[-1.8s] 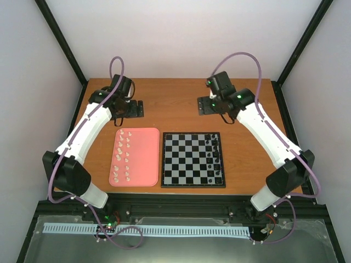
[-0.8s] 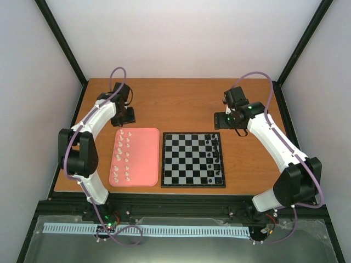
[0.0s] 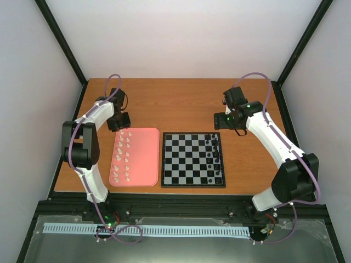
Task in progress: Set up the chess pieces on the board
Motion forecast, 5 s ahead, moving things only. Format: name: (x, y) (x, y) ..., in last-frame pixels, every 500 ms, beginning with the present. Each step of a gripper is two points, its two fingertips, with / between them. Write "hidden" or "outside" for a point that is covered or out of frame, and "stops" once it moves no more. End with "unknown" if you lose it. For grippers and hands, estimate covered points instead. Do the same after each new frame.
white chess rook: (122, 132) (122, 132) (122, 132) (121, 132) (123, 122) (152, 122) (163, 131) (168, 136) stops
robot's left gripper: (118, 130)/(126, 128) (119, 132)/(125, 130) (120, 132)/(126, 130) (120, 131)/(122, 131) (118, 125)/(120, 124) (151, 120)/(152, 120) (168, 133)/(169, 133) (168, 133)/(169, 133) stops
robot's right gripper: (216, 124)/(235, 124) (216, 125)/(235, 125) (216, 125)/(235, 125) (216, 125)/(235, 125) (216, 125)/(235, 125) (221, 124)/(239, 125) (224, 125)/(242, 127) stops

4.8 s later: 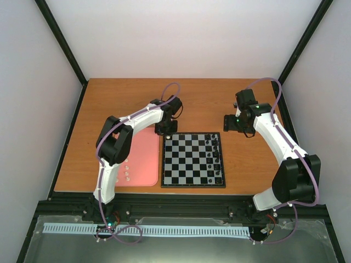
white chess pawn: hidden hidden hidden (129, 134) (129, 134) (129, 134) (129, 134) (129, 134) (130, 134) (130, 133) (146, 118)
robot's left gripper: (168, 136)/(169, 136) (167, 136)/(171, 136) (160, 133)/(176, 134) (126, 127)/(145, 124) (112, 136)/(125, 132) (119, 127)/(129, 125) (127, 130)/(134, 130) (128, 132)/(134, 132) (129, 133)/(133, 133) (130, 133)/(131, 133) (143, 117)/(144, 117)

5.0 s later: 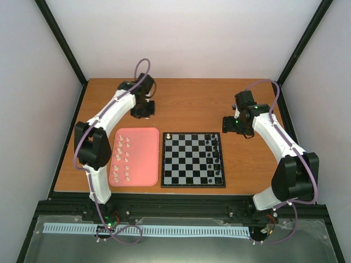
white chess pawn: (147, 117) (165, 126) (175, 133) stops
robot's left gripper: (147, 117)/(148, 117) (177, 123)/(178, 123) (175, 134)/(176, 135) (175, 135)/(177, 135) (177, 136)/(178, 137) (176, 134)/(177, 135) (175, 134)/(177, 135) (174, 135)/(177, 136) (174, 134)/(178, 136) (170, 125)/(181, 128) (115, 122)/(132, 118)

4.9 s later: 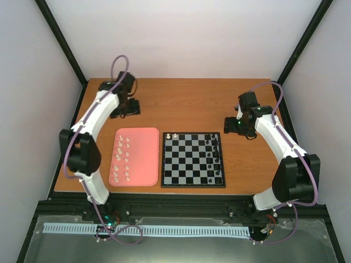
white chess knight: (121, 138) (121, 138) (121, 138) (121, 138) (123, 130) (125, 119) (141, 118) (165, 138) (166, 141) stops
robot's left gripper: (120, 116)/(138, 113) (114, 139)/(129, 136) (113, 138)/(126, 134) (118, 136)/(125, 134) (120, 136)/(124, 135) (120, 131)/(121, 131) (148, 117)/(150, 117) (164, 137)/(165, 137) (166, 139)/(167, 139) (168, 142)/(169, 142) (169, 141)/(170, 141)

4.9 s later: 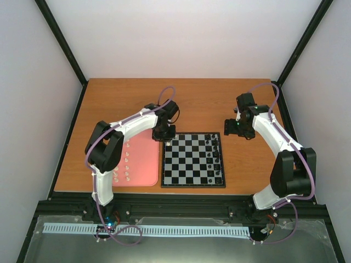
white chess pawn: (128, 140) hidden hidden hidden (128, 140) (128, 140) (128, 140) (128, 140) (128, 138) (159, 134) (174, 136)
robot's left gripper: (168, 142)/(169, 142) (168, 141)/(169, 141) (168, 140)/(169, 140) (166, 140)/(171, 140) (158, 135)/(171, 135) (124, 138)/(133, 136) (124, 139)/(130, 137) (125, 139)/(130, 138) (127, 137)/(128, 137) (147, 117)/(148, 117) (176, 136)/(177, 136)

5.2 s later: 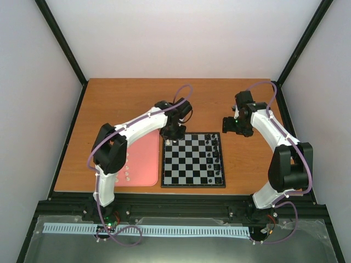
robot's left gripper: (175, 139)/(176, 139) (176, 141)/(177, 141) (175, 142)/(176, 142) (174, 142)/(177, 142) (174, 141)/(178, 142) (171, 140)/(178, 142) (176, 125)/(183, 127) (115, 131)/(123, 129) (116, 140)/(122, 138) (117, 143)/(122, 141) (119, 143)/(121, 142)

